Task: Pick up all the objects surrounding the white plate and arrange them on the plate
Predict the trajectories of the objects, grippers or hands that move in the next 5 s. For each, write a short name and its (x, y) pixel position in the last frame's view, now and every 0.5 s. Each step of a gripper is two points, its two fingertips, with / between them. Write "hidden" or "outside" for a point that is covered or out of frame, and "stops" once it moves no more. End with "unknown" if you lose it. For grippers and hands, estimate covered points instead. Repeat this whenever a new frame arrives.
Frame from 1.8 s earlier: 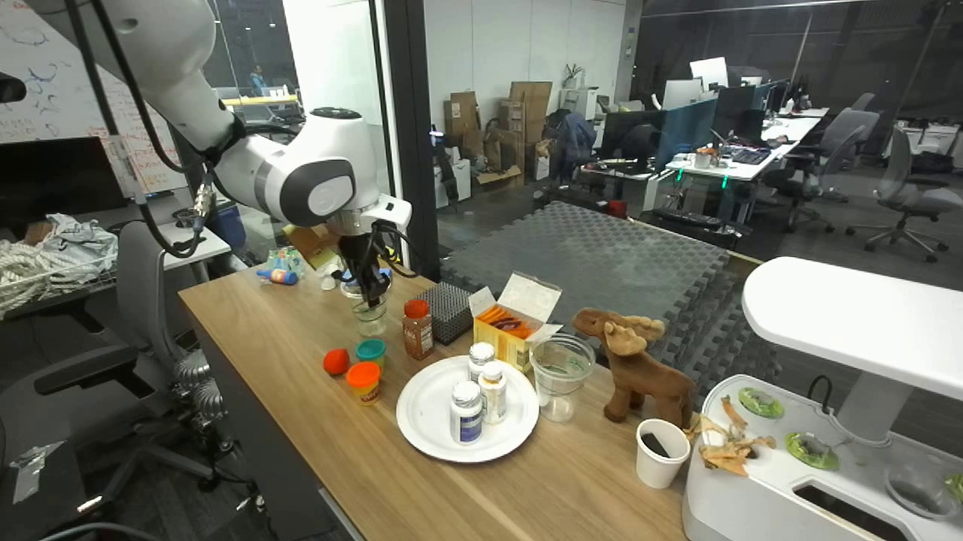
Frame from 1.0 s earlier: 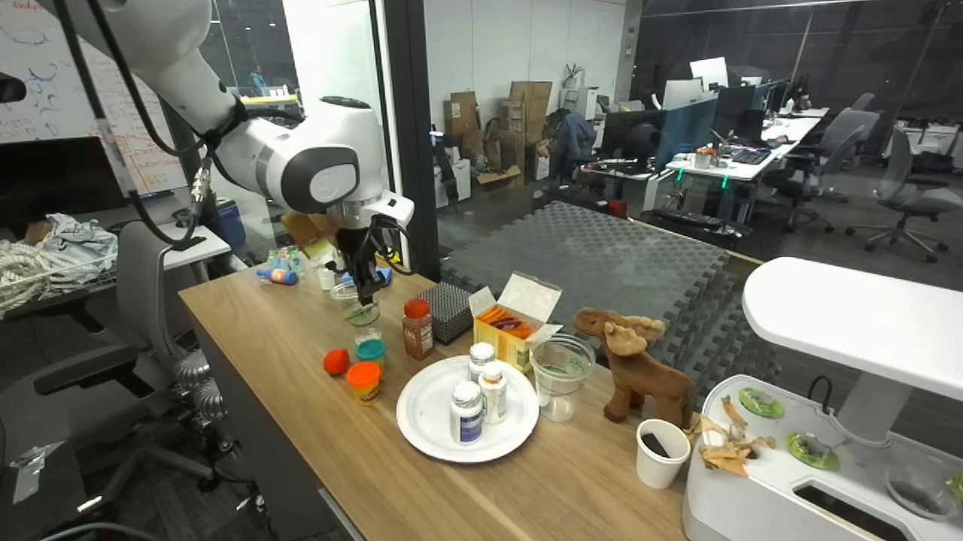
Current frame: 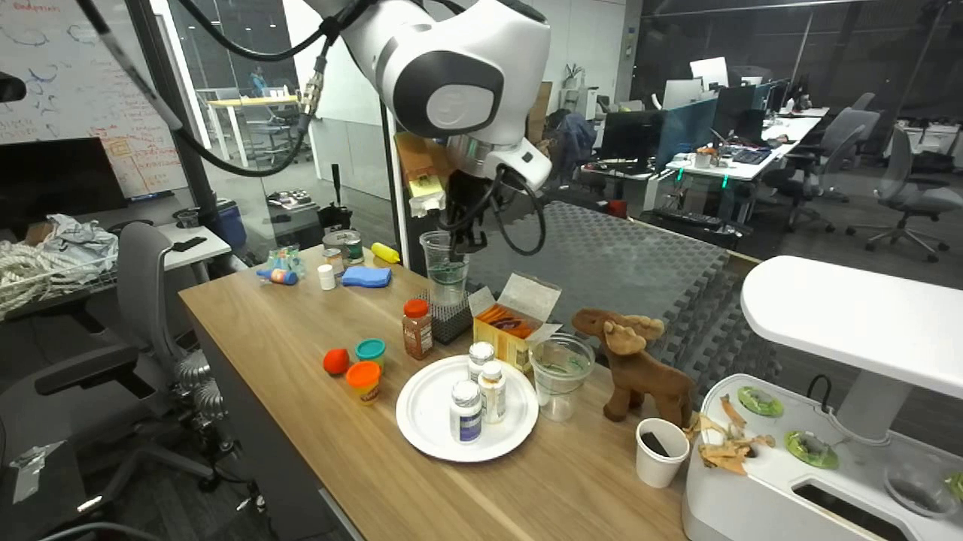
small clear plastic cup: (445, 269) (521, 287) (539, 310) (553, 332) (560, 359) (557, 377) stops
gripper: (453, 261)/(452, 256) (531, 279)/(530, 274) (564, 291)/(563, 285) (572, 315)/(572, 309) (563, 334)/(563, 329) (558, 341)/(556, 307) (542, 341)/(527, 295) (452, 283)/(424, 257) (347, 307)/(310, 285) (319, 343)/(277, 323) (324, 371)/(280, 354)

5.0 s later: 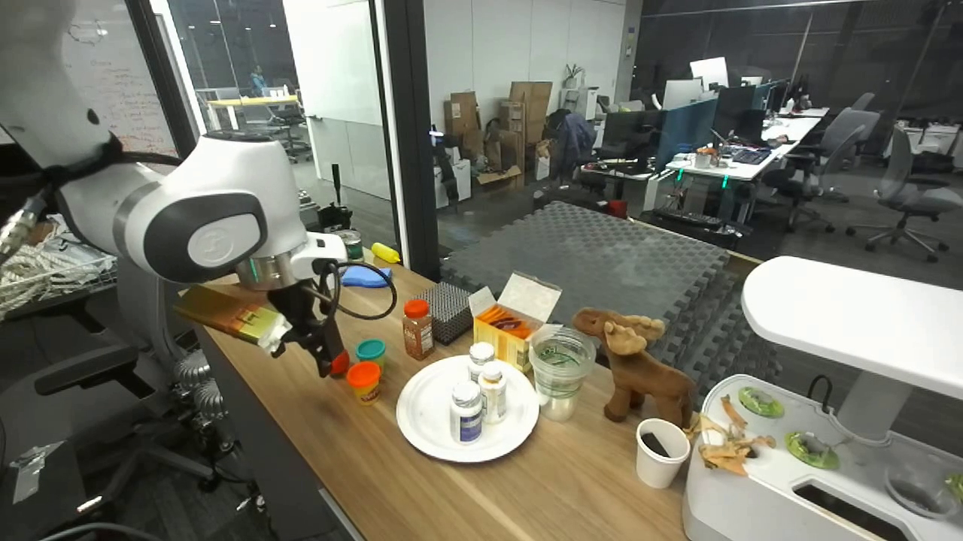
yellow tub with orange lid: (364, 380) (364, 381) (364, 386) (367, 388) (371, 389) (374, 390) (392, 382) (407, 390) (415, 394) (426, 398) (429, 403)
gripper: (324, 371)/(280, 354) (365, 380)/(321, 368) (384, 379)/(341, 369) (393, 380)/(354, 372) (392, 382)/(369, 377) (393, 381)/(371, 376) (415, 369)/(392, 363) (426, 385)/(403, 377) (434, 386)/(413, 377) (444, 389)/(423, 382) (449, 384)/(412, 373)

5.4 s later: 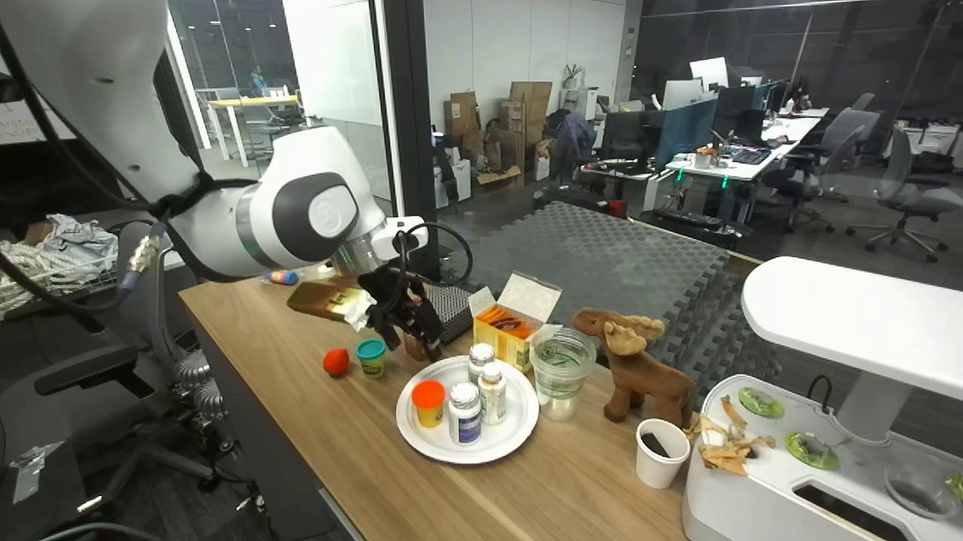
green tub with teal lid: (372, 356) (372, 356) (372, 356) (372, 356) (372, 356) (372, 356) (375, 358) (389, 360) (408, 359) (416, 373) (424, 388)
gripper: (435, 357)/(397, 347) (371, 330)/(333, 317) (349, 343)/(315, 325) (355, 350)/(331, 326) (363, 356)/(344, 330) (370, 363)/(352, 336) (377, 366)/(367, 351) (390, 366)/(380, 351) (415, 362)/(405, 346) (427, 381)/(417, 365) (428, 395)/(417, 376)

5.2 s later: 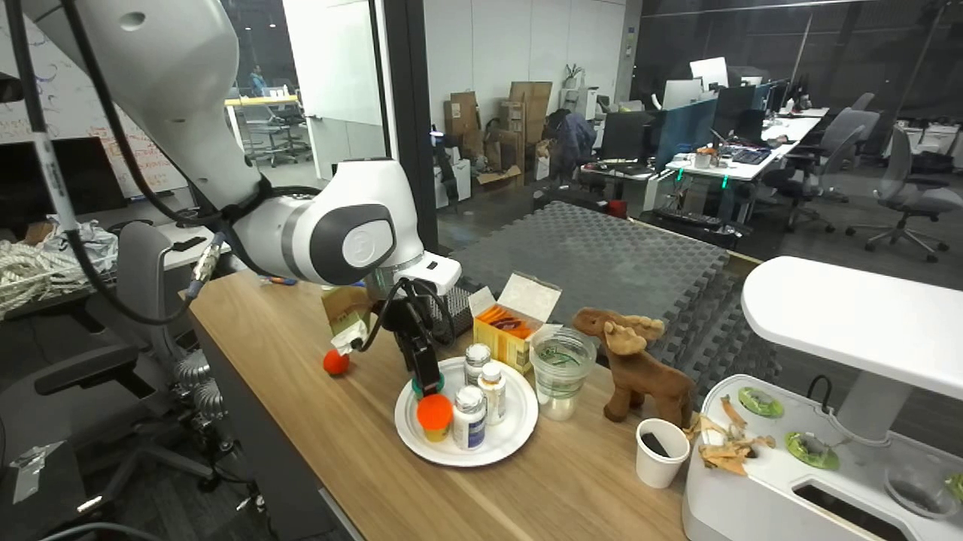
green tub with teal lid: (427, 394) (429, 389) (429, 389) (429, 389) (429, 389) (429, 389) (429, 389) (429, 389) (429, 389) (421, 395) (408, 404)
spice jar with red lid: hidden (418, 329) (418, 329) (418, 329) (418, 329) (418, 329) (429, 329) (445, 318) (459, 339) (455, 357) (438, 368)
wide white pill bottle: (479, 371) (479, 371) (479, 371) (479, 371) (479, 371) (479, 371) (479, 371) (479, 371) (498, 373) stops
gripper: (430, 396)/(414, 370) (433, 374)/(415, 346) (421, 332)/(398, 307) (415, 308)/(387, 285) (421, 315)/(390, 296) (431, 323)/(404, 310) (433, 322)/(416, 313) (450, 305)/(433, 297) (475, 320)/(456, 311) (468, 348)/(449, 336) (449, 361)/(430, 348)

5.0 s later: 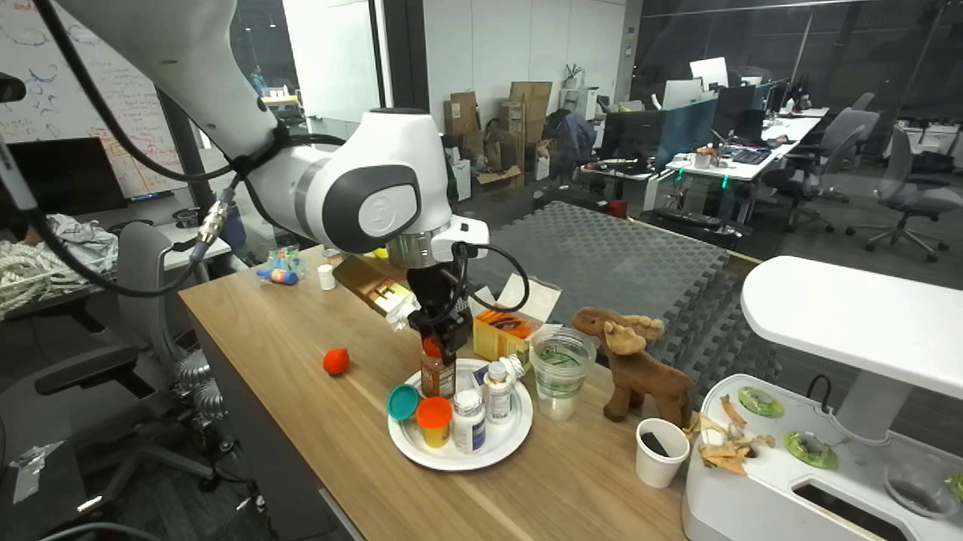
green tub with teal lid: (408, 404) (413, 402) (418, 400) (421, 396) stops
spice jar with red lid: (438, 368) (440, 371) (444, 372) (450, 370) (457, 369) (469, 374) (471, 374) (468, 385) (469, 381) stops
gripper: (449, 361)/(430, 348) (448, 369)/(431, 355) (450, 364)/(433, 351) (452, 362)/(436, 349) (464, 358)/(448, 345) (477, 366)/(461, 352) (480, 369)/(464, 355) (478, 388)/(456, 369) (474, 394)/(442, 365) (485, 351)/(451, 327) (451, 318)/(416, 299)

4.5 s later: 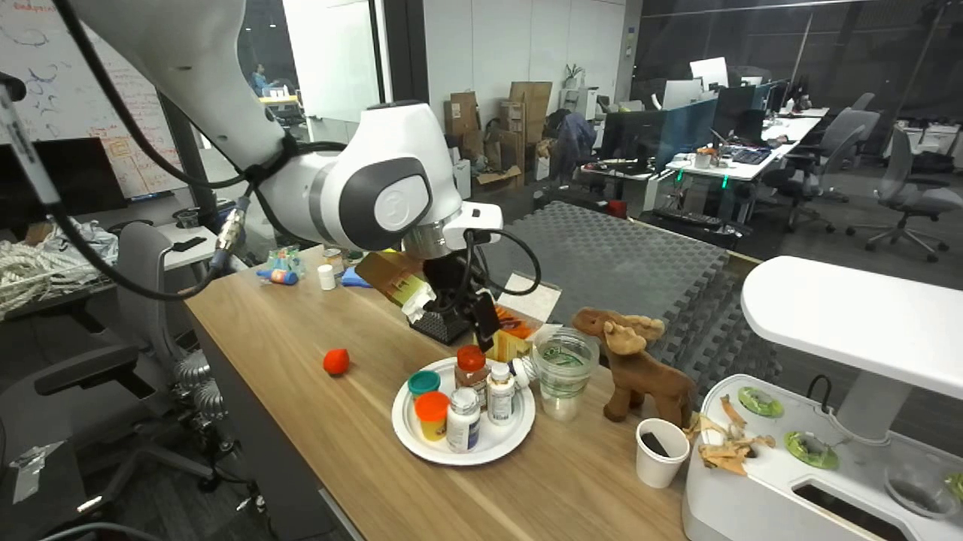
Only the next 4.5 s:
red toy strawberry: (336, 362) (336, 362) (336, 362) (336, 362) (336, 362) (336, 364) (336, 365) (366, 363) (402, 360) (435, 358)
gripper: (486, 348)/(451, 325) (445, 315)/(409, 296) (358, 290)/(326, 273) (315, 343)/(293, 320) (314, 364)/(298, 339) (327, 372)/(312, 348) (343, 372)/(332, 356) (350, 372)/(342, 359) (410, 346)/(401, 333) (445, 366)/(435, 354)

